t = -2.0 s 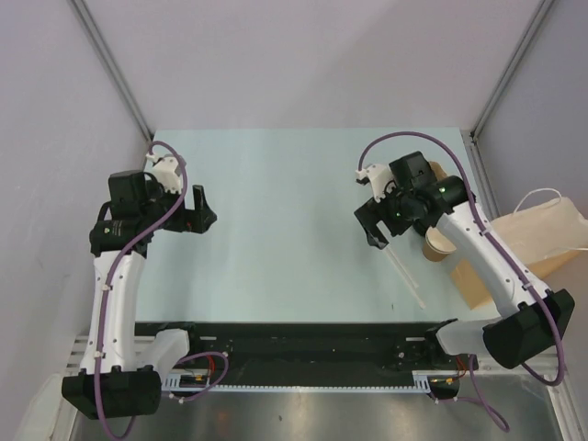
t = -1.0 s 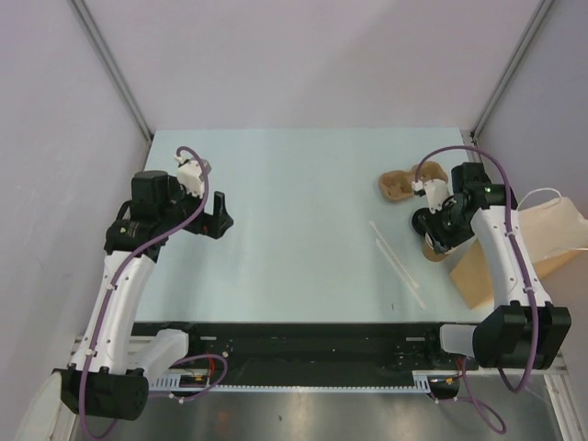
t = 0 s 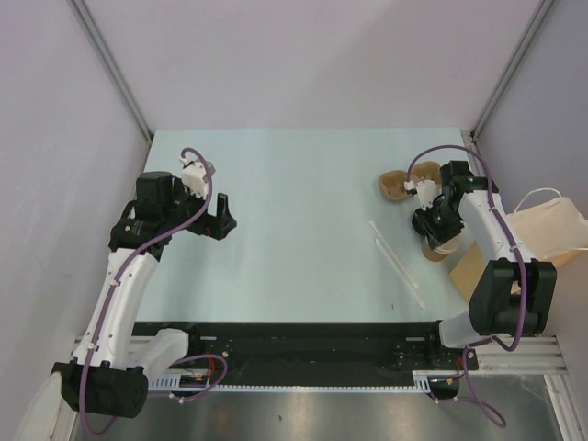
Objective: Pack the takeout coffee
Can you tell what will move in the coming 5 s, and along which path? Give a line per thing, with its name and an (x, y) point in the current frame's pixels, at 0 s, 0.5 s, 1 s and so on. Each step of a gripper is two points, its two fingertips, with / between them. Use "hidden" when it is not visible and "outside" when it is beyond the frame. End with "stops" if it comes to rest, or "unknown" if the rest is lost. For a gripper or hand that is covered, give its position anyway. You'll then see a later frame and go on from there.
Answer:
brown paper cup: (439, 245) (444, 247) (444, 248) (444, 248) (444, 249) (442, 247) (438, 242) (434, 244) (407, 241) (376, 241) (363, 249)
brown paper cup: (441, 243) (445, 245) (446, 246) (446, 246) (445, 247) (444, 246) (440, 240) (435, 242) (410, 239) (379, 239) (367, 247)
robot's left gripper: (208, 212)/(235, 223) (209, 212)/(236, 223) (209, 212)/(237, 222) (210, 211)/(237, 222) (211, 210)/(238, 221) (211, 211)/(238, 222) (230, 213)/(252, 229) (240, 209)/(259, 227) (256, 220)/(273, 241) (319, 235)/(330, 267) (348, 232)/(359, 264)
robot's right gripper: (432, 247)/(437, 244) (433, 248)/(435, 247) (435, 247)/(435, 247) (434, 248)/(436, 247) (436, 247)/(436, 247) (436, 244)/(436, 244) (427, 240)/(427, 240) (425, 246)/(425, 246) (410, 245)/(410, 245) (374, 244)/(374, 244) (367, 250)/(367, 250)

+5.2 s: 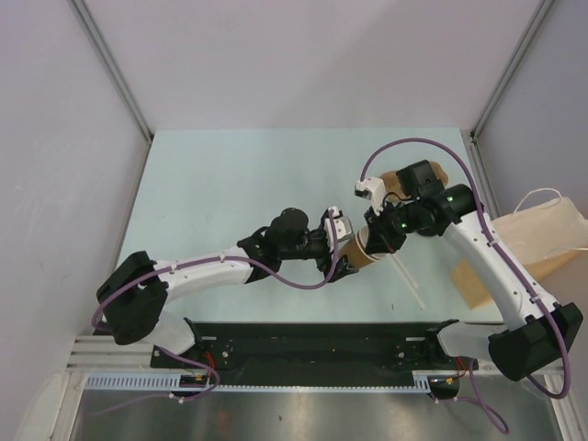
brown paper cup: (359, 252) (359, 251) (358, 248) (352, 251) (344, 258) (337, 257) (336, 249) stops
brown paper cup: (363, 250) (362, 249) (361, 246) (356, 250) (348, 257) (341, 256) (340, 247) stops
robot's left gripper: (350, 238)/(359, 270) (352, 242)/(361, 271) (353, 243)/(360, 266) (351, 238)/(359, 261) (331, 258)/(338, 279) (325, 250)/(334, 270) (329, 247)/(337, 267) (331, 247)/(339, 267) (331, 248)/(340, 267) (329, 245)/(340, 272) (326, 249)/(335, 274)
robot's right gripper: (366, 251)/(366, 251) (363, 251)/(363, 251) (366, 246)/(366, 246) (369, 242)/(369, 242) (377, 224)/(377, 224) (364, 245)/(370, 237) (351, 251)/(356, 244) (349, 248)/(352, 244) (347, 248)/(348, 247) stops

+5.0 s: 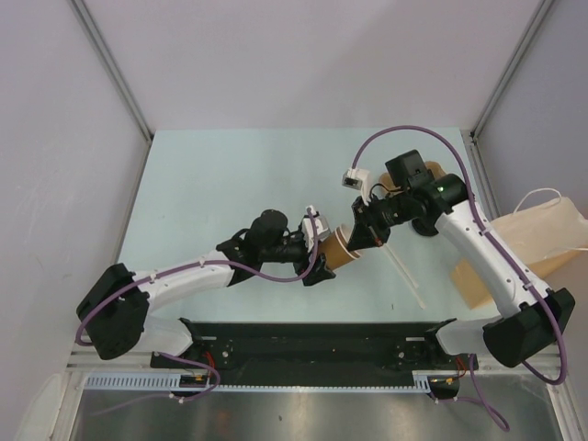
brown paper cup: (337, 251) (336, 250) (323, 253) (304, 237) (282, 214) (269, 201) (263, 200) (254, 202) (254, 207) stops
brown paper cup: (341, 249) (343, 245) (362, 225) (391, 217) (406, 216) (414, 200) (405, 168) (383, 144) (383, 153) stops
robot's left gripper: (326, 249)/(335, 274) (323, 252)/(330, 272) (310, 257)/(318, 277) (294, 244)/(304, 264) (270, 219)/(284, 233) (265, 211)/(280, 224) (260, 208)/(276, 220) (251, 212)/(267, 223) (251, 217)/(267, 228) stops
robot's right gripper: (348, 248)/(348, 248) (351, 245)/(351, 245) (368, 226)/(368, 226) (399, 215)/(399, 215) (400, 222)/(400, 222) (414, 208)/(414, 208) (401, 153)/(401, 153) (385, 147)/(385, 147) (385, 158)/(385, 158) (385, 160)/(386, 157) (379, 161)/(386, 142)

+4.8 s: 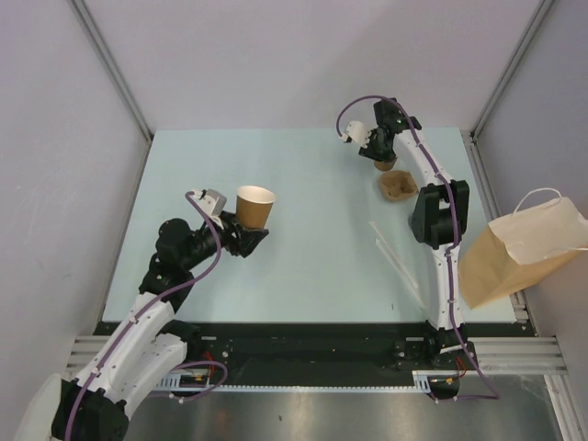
brown paper cup: (254, 208) (254, 208) (252, 213) (251, 219) (253, 221) (270, 208) (290, 224) (303, 232) stops
robot's left gripper: (251, 218)/(267, 229) (251, 218)/(267, 230) (247, 213)/(262, 232) (245, 217)/(260, 239) (245, 220)/(260, 241) (227, 224)/(252, 248) (212, 215)/(240, 225) (210, 217)/(236, 220) (209, 219)/(235, 222) (211, 218)/(237, 222) (215, 216)/(240, 221)
robot's right gripper: (384, 162)/(387, 153) (368, 157)/(378, 133) (316, 150)/(329, 120) (283, 207)/(288, 186) (261, 220)/(265, 206) (270, 200)/(270, 200) (297, 214)/(297, 214) (312, 224)/(312, 224) (306, 226)/(315, 216) (399, 183)/(411, 176) (420, 220)/(428, 216)

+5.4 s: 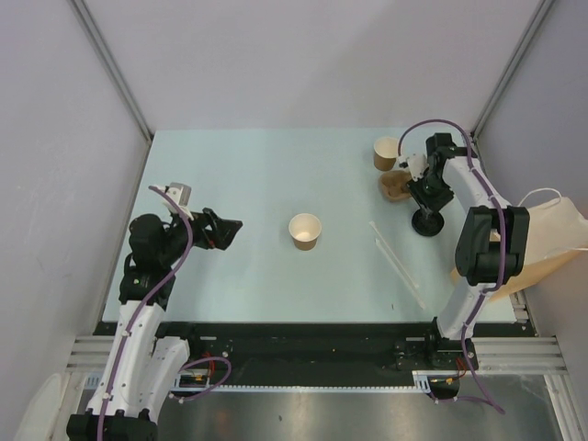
black cup lid: (427, 221) (427, 221) (427, 221) (426, 218) (414, 209) (376, 201) (337, 238) (321, 271) (317, 277) stops
robot's left gripper: (215, 216)/(240, 221) (217, 217)/(241, 222) (217, 217)/(241, 222) (217, 216)/(241, 222) (218, 217)/(242, 223) (219, 204)/(243, 220) (249, 200)/(264, 239) (301, 254)/(298, 275) (313, 269)/(309, 281) (315, 271)/(311, 280) (313, 277)/(311, 280)
robot's right gripper: (426, 216)/(435, 211) (434, 215)/(443, 210) (435, 218)/(443, 214) (437, 215)/(437, 215) (434, 205)/(434, 205) (371, 180)/(371, 180) (335, 239)/(335, 239) (318, 273)/(318, 273) (315, 280)/(315, 280) stops

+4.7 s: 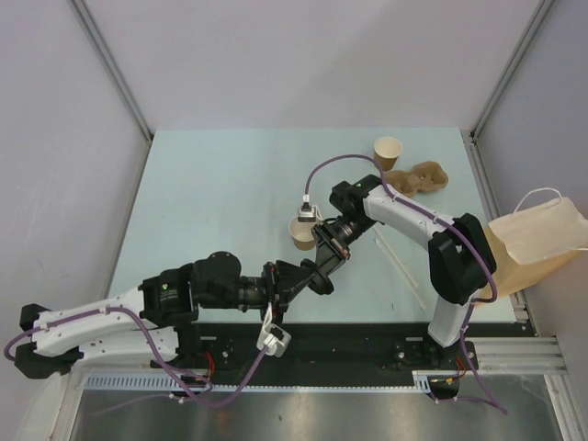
black cup lid: (317, 277) (314, 269) (308, 249) (302, 229) stops
robot's left gripper: (314, 274)/(312, 280) (312, 280)/(312, 280) (309, 282)/(309, 282) (298, 220)/(298, 220) (291, 210)/(291, 210) (296, 215)/(296, 215) (295, 218)/(295, 218) (295, 216)/(295, 216) (295, 216)/(296, 217) (290, 213)/(300, 216) (282, 197)/(291, 202)
robot's right gripper: (313, 282)/(313, 282) (315, 285)/(315, 285) (317, 259)/(321, 264) (355, 186)/(374, 179) (356, 186)/(377, 179) (351, 193)/(371, 191) (348, 195)/(365, 193) (347, 196)/(364, 193) (346, 197)/(362, 194) (345, 197)/(360, 195) (334, 202)/(345, 200)

